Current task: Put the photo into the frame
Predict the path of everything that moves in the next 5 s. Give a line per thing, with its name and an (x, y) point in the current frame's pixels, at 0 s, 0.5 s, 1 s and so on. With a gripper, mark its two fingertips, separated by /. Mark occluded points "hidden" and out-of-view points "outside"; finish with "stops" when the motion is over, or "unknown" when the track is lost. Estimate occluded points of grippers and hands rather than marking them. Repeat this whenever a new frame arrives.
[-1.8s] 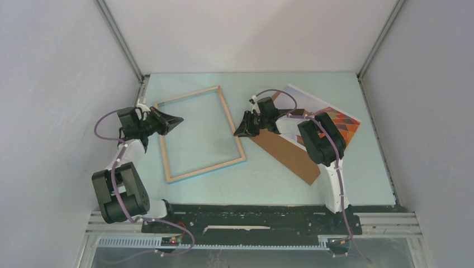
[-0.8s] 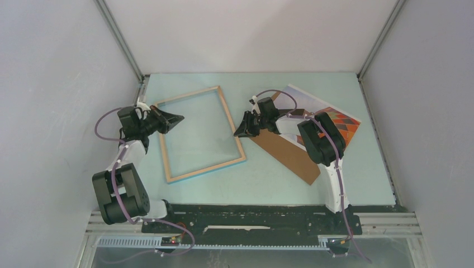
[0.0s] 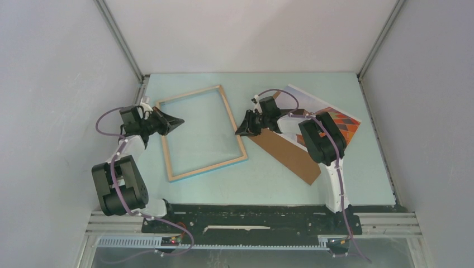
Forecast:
robot's left gripper: (184, 121)/(184, 121) (184, 124)/(184, 124) (185, 121)/(185, 121) (186, 120)/(186, 120) (188, 119)/(188, 119) (189, 118)/(189, 118) (188, 116)/(188, 116) (184, 116)/(184, 116) (183, 112)/(183, 112) (185, 111)/(185, 111) (186, 115)/(186, 115)

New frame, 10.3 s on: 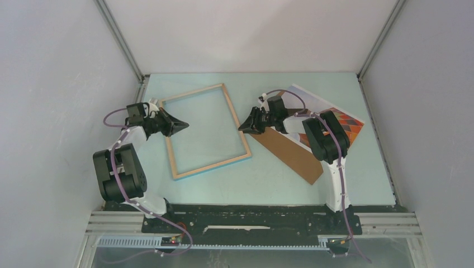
robot's left gripper: (189, 125)/(189, 125) (188, 127)/(189, 124) (182, 132)/(189, 122) (173, 136)/(186, 123) (166, 135)/(183, 125) (158, 128)/(178, 120) (202, 126)/(222, 125) (250, 130)/(268, 132) (257, 125)/(273, 130) stops
robot's right gripper: (239, 129)/(242, 131) (239, 129)/(242, 131) (239, 129)/(242, 131) (239, 129)/(242, 131) (239, 129)/(242, 131) (239, 130)/(243, 133) (253, 127)/(263, 128) (324, 138)/(334, 146) (348, 152)/(351, 163) (343, 153)/(344, 162) (342, 154)/(343, 162)

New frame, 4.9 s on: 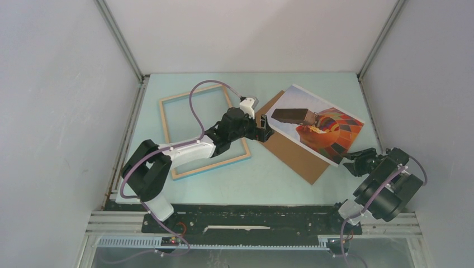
hot-air balloon photo: (313, 122) (313, 122) (313, 121) (311, 118) (296, 108) (286, 89) (238, 106) (227, 124) stops
robot's left gripper: (257, 125)/(273, 131) (257, 125)/(273, 130) (257, 124)/(273, 130) (250, 128)/(266, 132) (235, 124)/(252, 124) (189, 119)/(204, 111) (152, 138)/(163, 122) (171, 146)/(182, 132) (184, 149)/(196, 138) (189, 147)/(202, 139) (185, 136)/(199, 129)
robot's right gripper: (343, 154)/(345, 162) (342, 153)/(342, 159) (341, 154)/(341, 156) (341, 146)/(341, 146) (327, 101)/(327, 101) (269, 89)/(269, 89) (229, 144)/(229, 144) (249, 163)/(249, 163) (266, 136)/(272, 134) (258, 151)/(263, 154) (256, 146)/(258, 149)

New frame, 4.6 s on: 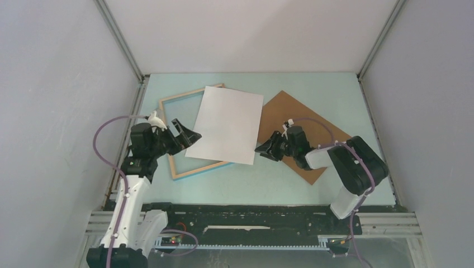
hot-air balloon photo: (227, 124) (227, 124) (226, 124) (224, 122) (216, 124) (209, 126) (205, 128) (201, 129) stops
robot's left gripper: (186, 142)/(200, 135) (184, 132)/(198, 126) (187, 127)/(201, 122) (187, 113)/(202, 109) (180, 101)/(198, 97) (161, 105)/(182, 100) (159, 105)/(178, 98) (162, 104)/(180, 97) (167, 105)/(184, 98) (208, 123)/(222, 118) (225, 135)/(243, 137)
robot's right gripper: (256, 149)/(260, 153) (255, 146)/(257, 148) (253, 141)/(253, 141) (253, 134)/(253, 134) (248, 128)/(248, 128) (232, 125)/(232, 125) (227, 130)/(227, 130) (228, 128)/(236, 128) (257, 127)/(267, 127) (292, 145)/(302, 151) (310, 153)/(319, 163)

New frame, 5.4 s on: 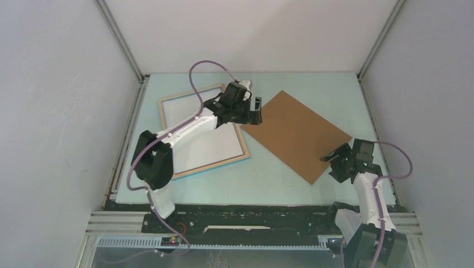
brown backing board: (296, 134) (296, 134) (296, 134) (296, 134) (297, 134) (297, 130) (295, 124) (297, 114) (303, 111) (304, 107) (302, 94)
robot's left gripper: (242, 119)/(261, 120) (244, 111)/(262, 114) (243, 120)/(261, 122) (243, 121)/(260, 121) (248, 120)/(264, 118) (249, 119)/(264, 116) (246, 115)/(261, 112) (248, 115)/(262, 112) (256, 121)/(270, 118) (249, 123)/(264, 121) (228, 112)/(244, 107)
robot's right gripper: (322, 159)/(330, 172) (322, 161)/(330, 173) (322, 162)/(329, 174) (323, 162)/(331, 173) (327, 160)/(332, 172) (332, 147)/(333, 156) (326, 139)/(329, 146) (319, 119)/(322, 125) (319, 114)/(321, 119) (327, 114)/(327, 114) (315, 106)/(315, 106)

